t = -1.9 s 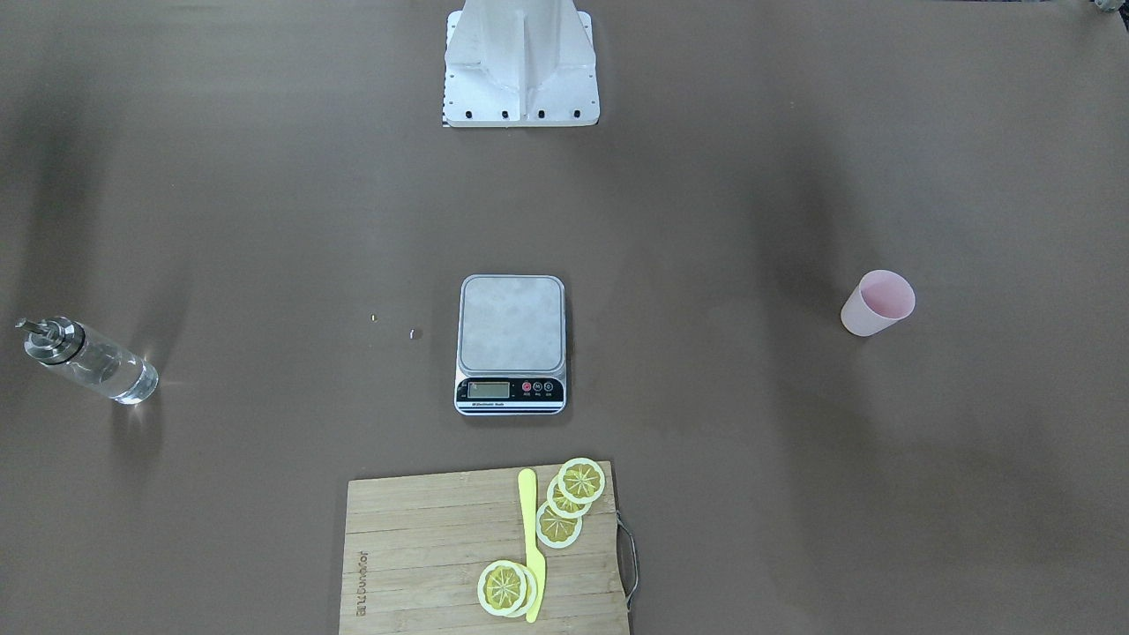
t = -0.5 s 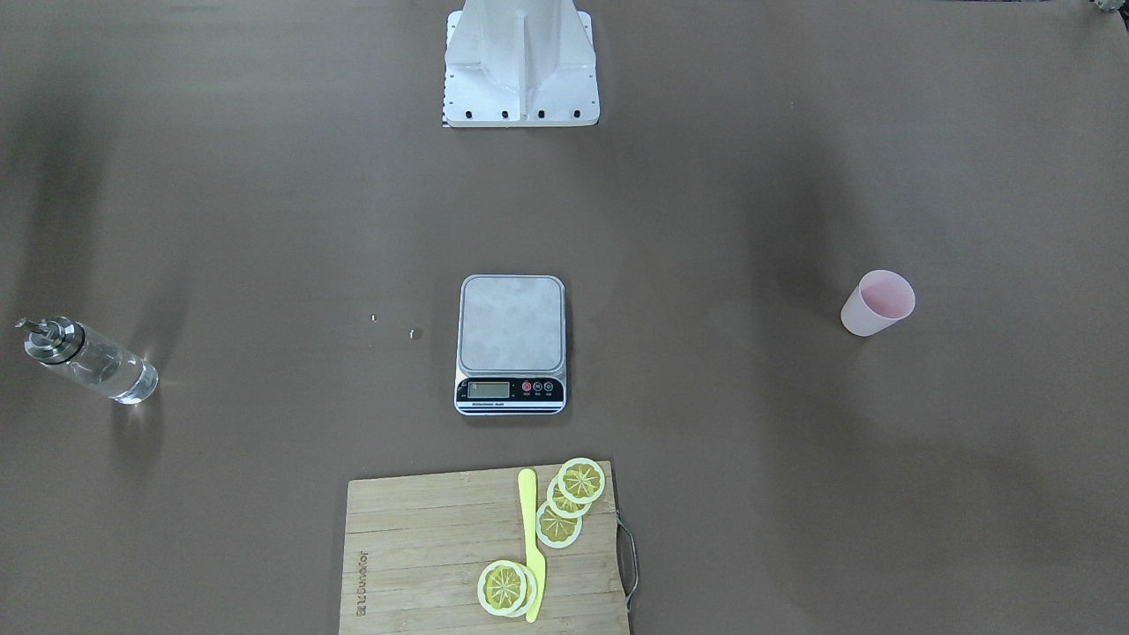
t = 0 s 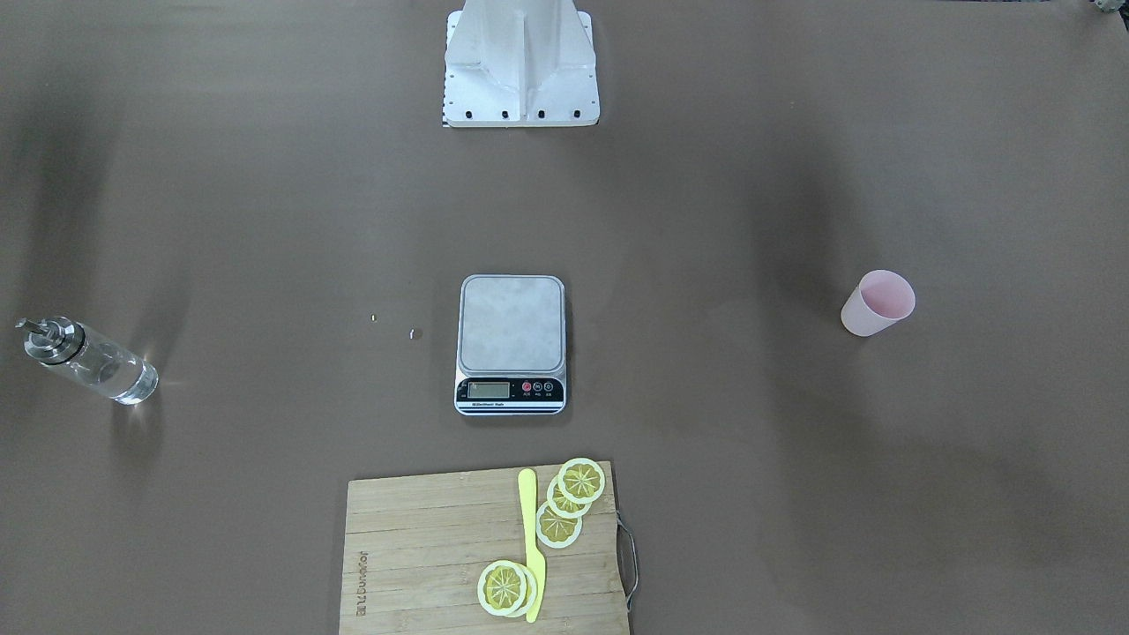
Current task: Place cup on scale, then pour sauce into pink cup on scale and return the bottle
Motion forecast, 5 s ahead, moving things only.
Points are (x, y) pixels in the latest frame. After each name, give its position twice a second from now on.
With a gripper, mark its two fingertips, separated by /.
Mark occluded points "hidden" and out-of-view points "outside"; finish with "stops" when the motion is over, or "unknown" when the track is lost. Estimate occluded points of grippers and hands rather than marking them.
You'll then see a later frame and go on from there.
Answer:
pink cup: (877, 303) (877, 303) (877, 303) (877, 303) (877, 303) (877, 303) (877, 303) (875, 302) (874, 301) (867, 300) (843, 299)
robot's left gripper: outside outside outside outside (1058, 238)/(993, 241) (992, 276)/(931, 282) (950, 290)/(892, 295) (931, 292)/(879, 297) (911, 295)/(871, 298) (891, 295)/(890, 295) (891, 291)/(889, 292)

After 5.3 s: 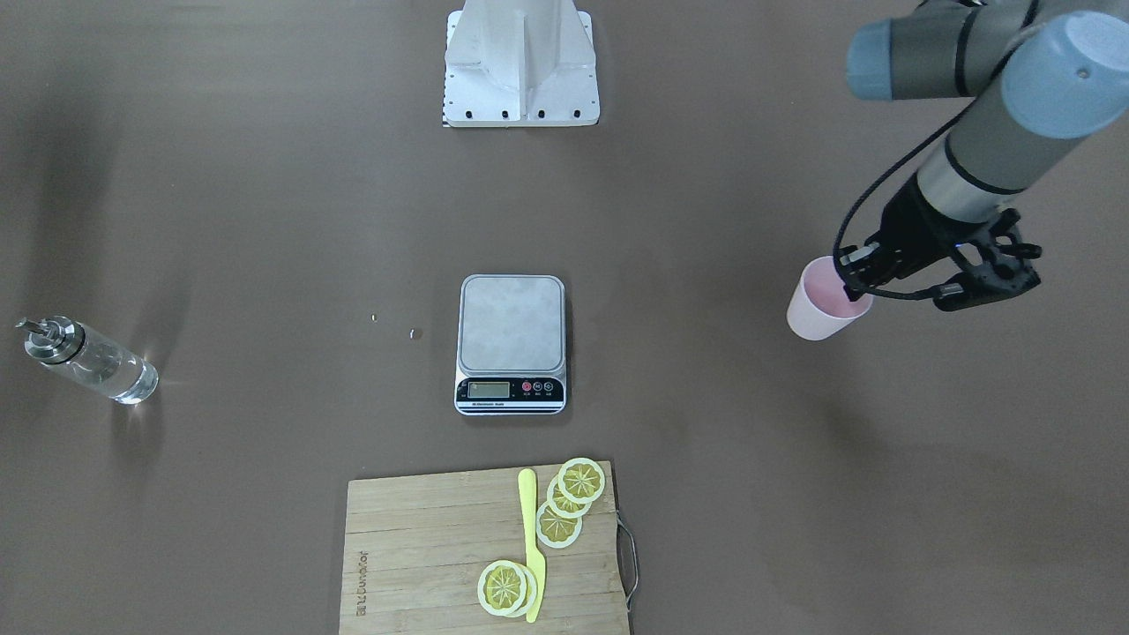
pink cup: (827, 298) (661, 302) (545, 306) (515, 308) stops
robot's left gripper: (824, 288)/(822, 288) (652, 273)/(651, 274) (560, 289)/(558, 290) (529, 295)/(527, 296) (534, 297)/(530, 299) (558, 274)/(504, 297) (635, 257)/(569, 283) (705, 267)/(640, 293) (729, 275)/(663, 301) (737, 277)/(673, 304) (739, 278)/(674, 305)
robot's right gripper: outside outside outside outside outside outside outside outside outside (70, 268)/outside (88, 292)/(10, 304)

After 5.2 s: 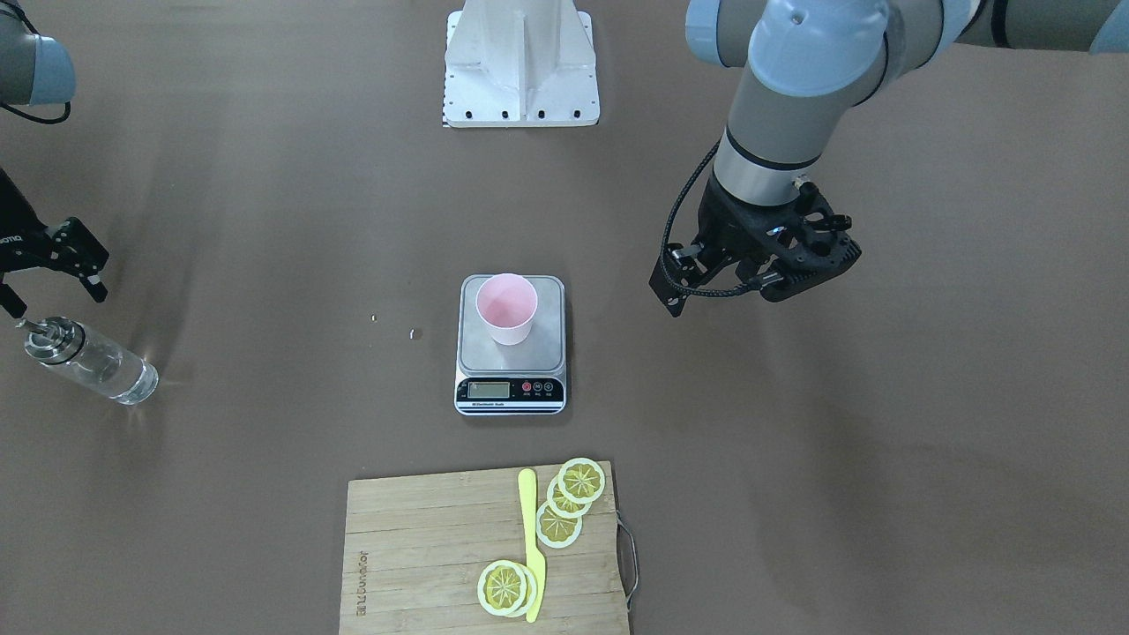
robot's right gripper: (99, 298)/(23, 311) (111, 306)/(37, 321) (117, 318)/(40, 332) (127, 332)/(52, 346) (135, 346)/(60, 361) (133, 351)/(57, 365) (130, 358)/(54, 372) (135, 360)/(59, 374) (136, 364)/(60, 377) (129, 372)/(74, 381) (130, 368)/(76, 378)

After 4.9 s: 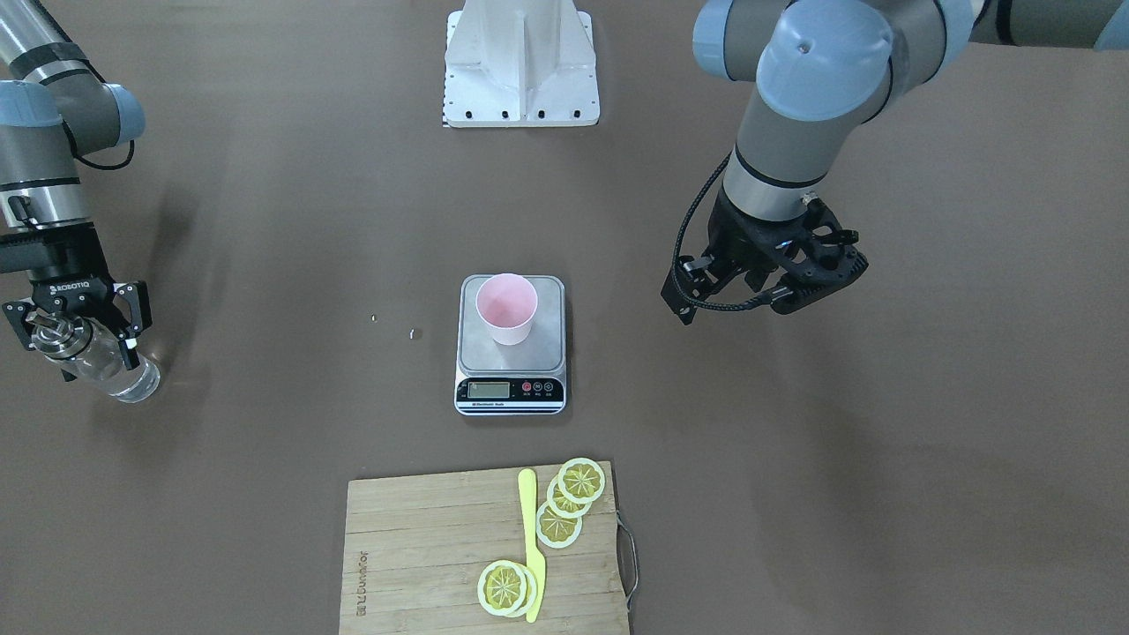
clear glass bottle with metal spout: (97, 358) (108, 352) (135, 342) (190, 328) (245, 314) (284, 292) (328, 272) (344, 270) (360, 268) (372, 270) (370, 284)
robot's left gripper: (748, 284)/(686, 313) (751, 286)/(688, 314) (763, 288)/(700, 316) (800, 296)/(737, 326) (857, 297)/(799, 330) (894, 297)/(839, 330) (910, 299)/(856, 333) (916, 298)/(862, 332) (922, 296)/(868, 330) (934, 297)/(880, 331) (935, 297)/(882, 330)
robot's right gripper: (129, 370)/(75, 379) (145, 359)/(90, 372) (170, 366)/(111, 383) (186, 370)/(118, 383) (272, 336)/(210, 344) (310, 311)/(257, 311) (346, 295)/(300, 290) (354, 294)/(315, 284) (358, 289)/(328, 276) (386, 291)/(362, 278) (378, 304)/(358, 292)

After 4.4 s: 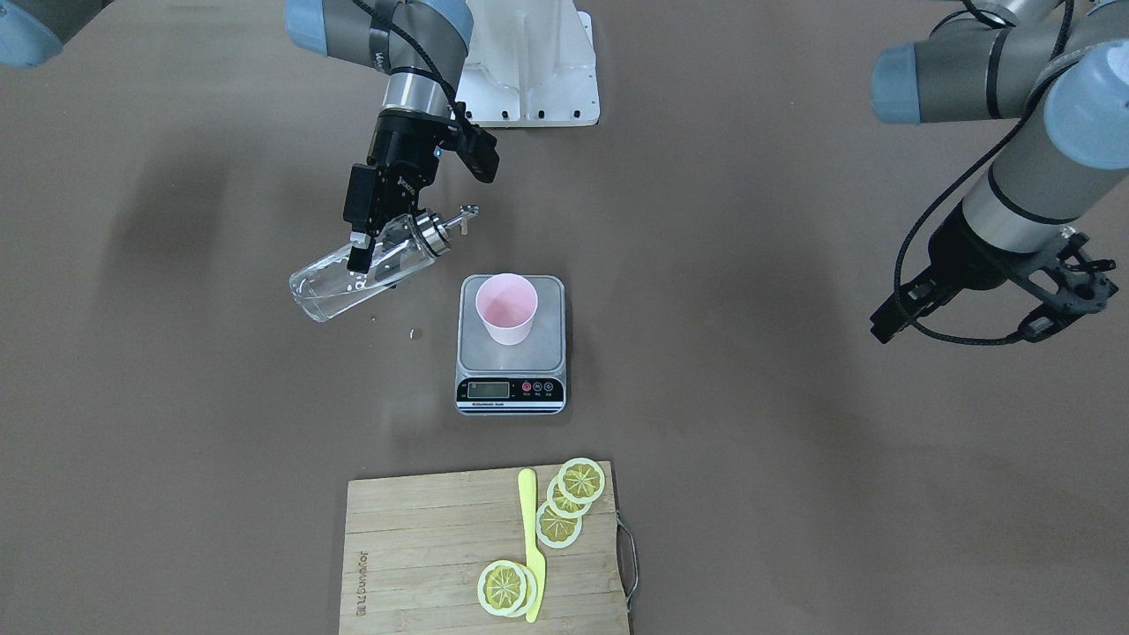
clear glass bottle with metal spout: (372, 266) (370, 280) (369, 293) (371, 302) (371, 311) (372, 320) (378, 325) (389, 325) (362, 316) (311, 301) (261, 287)
robot's left gripper: (931, 297)/(877, 330) (935, 297)/(882, 331) (936, 297)/(882, 331) (939, 297)/(885, 330) (942, 299)/(887, 332) (943, 301)/(889, 334) (944, 304)/(890, 336) (945, 304)/(891, 337) (948, 304)/(895, 337) stops
robot's right gripper: (384, 288)/(360, 275) (380, 300)/(359, 287) (373, 315)/(355, 304) (381, 323)/(367, 312) (372, 333)/(359, 321) (369, 343)/(359, 328) (375, 347)/(366, 331) (391, 347)/(369, 334) (415, 336)/(379, 328) (367, 322)/(315, 316) (298, 312)/(234, 308)

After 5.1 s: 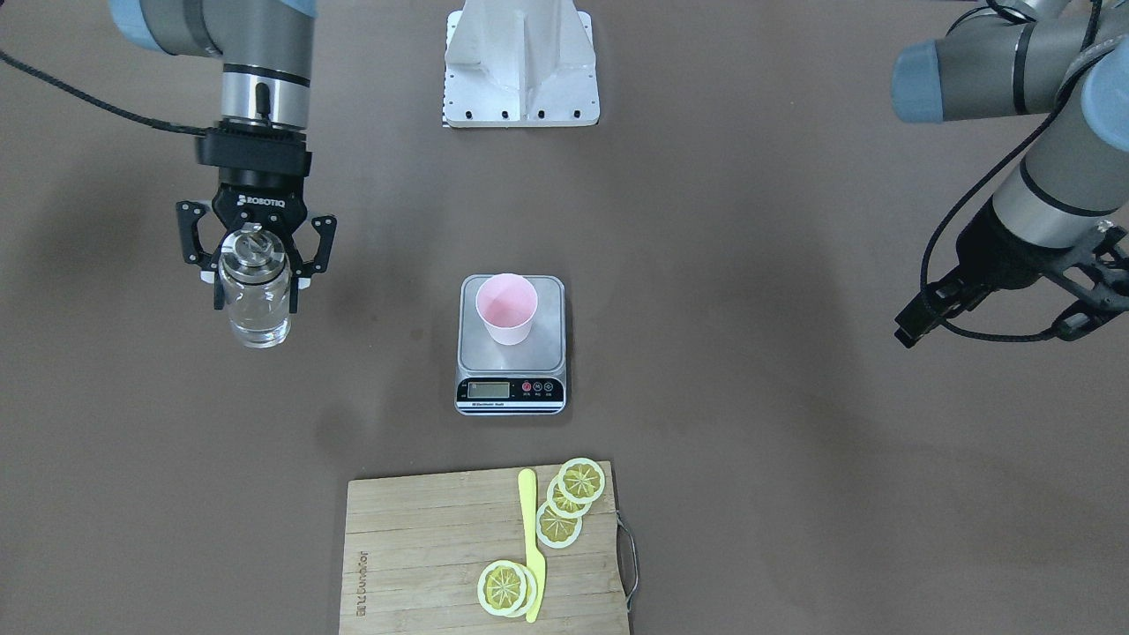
clear glass bottle with metal spout: (256, 286) (225, 322) (194, 358) (169, 385) (161, 387) (153, 388) stops
robot's right gripper: (290, 312)/(226, 308) (215, 334)/(152, 333) (200, 383)/(145, 382) (207, 410)/(153, 408) (199, 413)/(146, 411) (184, 405)/(131, 405) (182, 406)/(129, 406) (180, 410)/(127, 410) (184, 407)/(122, 407) (187, 397)/(111, 399) (172, 361)/(96, 365)

